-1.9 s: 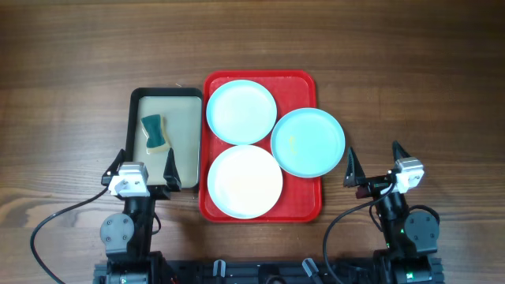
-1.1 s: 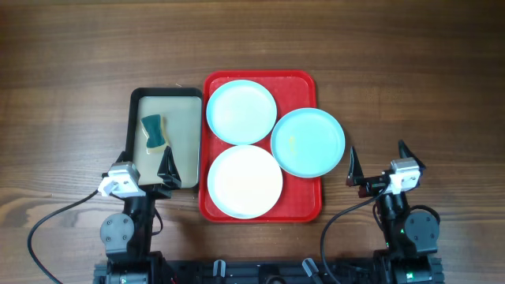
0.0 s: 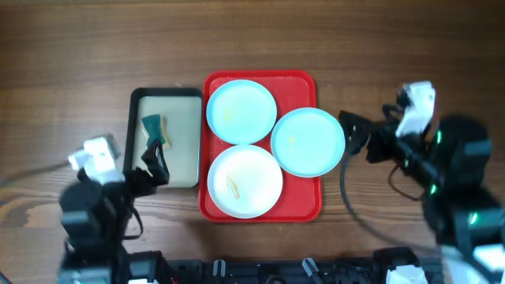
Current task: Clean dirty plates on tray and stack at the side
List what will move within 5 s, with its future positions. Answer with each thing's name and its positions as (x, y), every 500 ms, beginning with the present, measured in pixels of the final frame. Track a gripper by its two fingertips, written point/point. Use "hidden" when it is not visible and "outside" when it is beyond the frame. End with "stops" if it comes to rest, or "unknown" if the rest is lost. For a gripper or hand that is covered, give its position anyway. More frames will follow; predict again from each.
robot's left gripper: (114, 150)/(157, 142) (136, 121)/(167, 111) (140, 125)/(164, 116) (135, 121)/(158, 113) (148, 134)/(166, 128) (148, 138)/(160, 134) (157, 131)/(169, 128) (159, 128)/(168, 126) (161, 127)/(166, 125) (152, 102)/(152, 102) (135, 84)/(135, 84)
robot's right gripper: (342, 112)/(382, 106) (293, 83)/(309, 80) (266, 99)/(272, 96) (278, 95)/(278, 95) (279, 95)/(279, 95) (279, 95)/(279, 95) (275, 96)/(284, 94) (278, 94)/(280, 93) stops

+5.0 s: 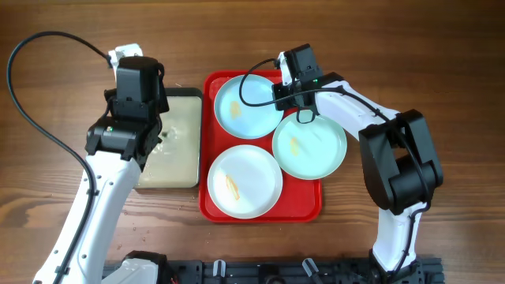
green and yellow sponge: hidden hidden hidden (184, 85) (219, 94) (227, 101) (227, 103) (228, 105) (230, 106) (193, 109) (161, 122)
robot's left gripper: (135, 84)/(135, 84) (146, 94)/(146, 94) (160, 90)/(160, 90) (161, 70)/(162, 70) (231, 88)/(231, 88) (227, 95)/(227, 95) (232, 103)/(232, 103) (246, 83)/(246, 83) (231, 103)/(231, 103) (245, 88)/(245, 88) (158, 119)/(158, 119)

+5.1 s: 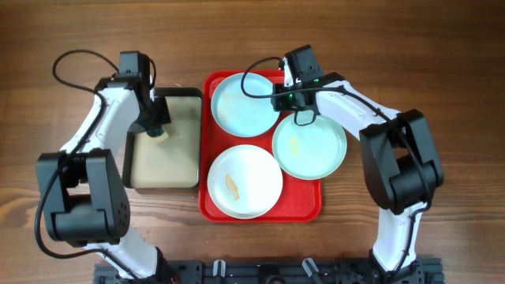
light blue plate: (245, 104) (245, 105) (240, 98) (232, 87) (167, 99) (148, 69) (165, 59) (264, 63) (363, 67) (361, 96) (351, 96)
robot's left gripper: (156, 125)/(156, 124) (128, 109)/(166, 101) (103, 81)/(148, 70) stops
robot's right gripper: (272, 100)/(282, 100) (276, 99)/(280, 99) (279, 96)/(279, 96) (278, 71)/(279, 71) (196, 78)/(197, 78) (172, 54)/(172, 54) (192, 38)/(193, 38) (219, 71)/(219, 71) (398, 75)/(398, 75) (390, 110)/(392, 111) (353, 128)/(367, 132)

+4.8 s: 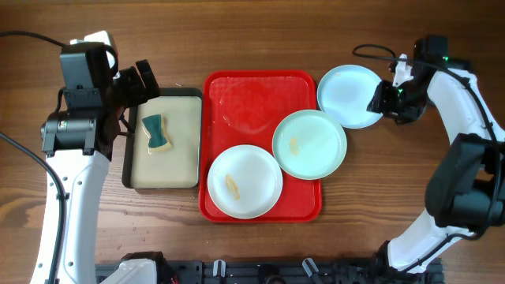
mint green plate: (309, 144) (309, 144) (273, 114) (265, 112) (259, 109) (260, 104) stops
robot's left gripper: (103, 82)/(148, 70) (103, 82)/(148, 70) (103, 82)/(148, 70) (103, 82)/(148, 70) (103, 82)/(148, 70) (103, 82)/(148, 70) (103, 81)/(148, 69) (130, 112)/(171, 102) (128, 113)/(169, 103) (124, 115)/(165, 105) (135, 121)/(164, 114)
robot's right gripper: (369, 109)/(383, 114) (337, 142)/(342, 142) (306, 117)/(307, 117) (291, 105)/(295, 105) (292, 107)/(296, 107) (287, 94)/(299, 93) (278, 100)/(309, 96) (285, 95)/(295, 94) (291, 96)/(295, 95) (294, 102)/(297, 101) (295, 101)/(296, 101)

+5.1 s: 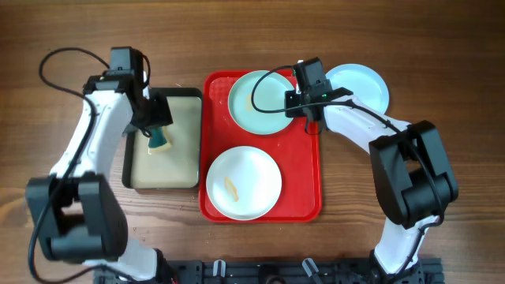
green and yellow sponge: (156, 133) (157, 134) (157, 134) (158, 135) (141, 92) (141, 92) (142, 93) (142, 93) (140, 89) (136, 73) (149, 81)
robot's left gripper: (139, 126)/(166, 120) (140, 133)/(160, 128) (153, 138)/(163, 135) (159, 135)/(160, 135) (133, 94)/(133, 94) (139, 99)/(139, 99) (140, 99)/(140, 99) (140, 99)/(140, 99) (137, 94)/(137, 94) (136, 79)/(136, 79) (143, 79)/(143, 79)
robot's right gripper: (295, 101)/(296, 101) (295, 101)/(296, 101) (295, 101)/(296, 101) (295, 101)/(296, 101) (288, 103)/(303, 102) (294, 95)/(304, 94) (295, 93)/(298, 93) (296, 98)/(296, 98) (294, 104)/(294, 104) stops

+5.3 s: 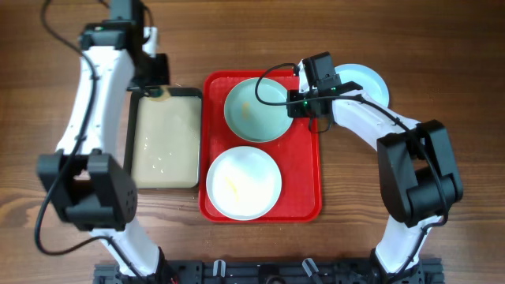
green and yellow sponge: (157, 87) (235, 98) (240, 103) (234, 92) (228, 82) (211, 90) (186, 112) (161, 134) stops
mint green plate: (259, 110) (259, 110) (258, 110) (257, 111) (257, 112) (256, 112) (256, 112) (256, 112) (237, 108) (197, 100) (173, 63)
robot's left gripper: (157, 82)/(157, 82) (236, 92)/(236, 92) (242, 101)/(242, 101) (245, 111)/(245, 111) (274, 107)/(274, 107) (167, 118)/(167, 118) (149, 140)/(178, 136) (120, 88)/(163, 79) stops
robot's right gripper: (289, 105)/(292, 105) (289, 105)/(292, 105) (291, 105)/(291, 105) (290, 105)/(291, 105) (289, 105)/(289, 105) (281, 106)/(295, 105) (282, 105)/(295, 105) (285, 105)/(292, 104) (298, 86)/(298, 86) (232, 85)/(232, 85) (202, 44)/(202, 44)

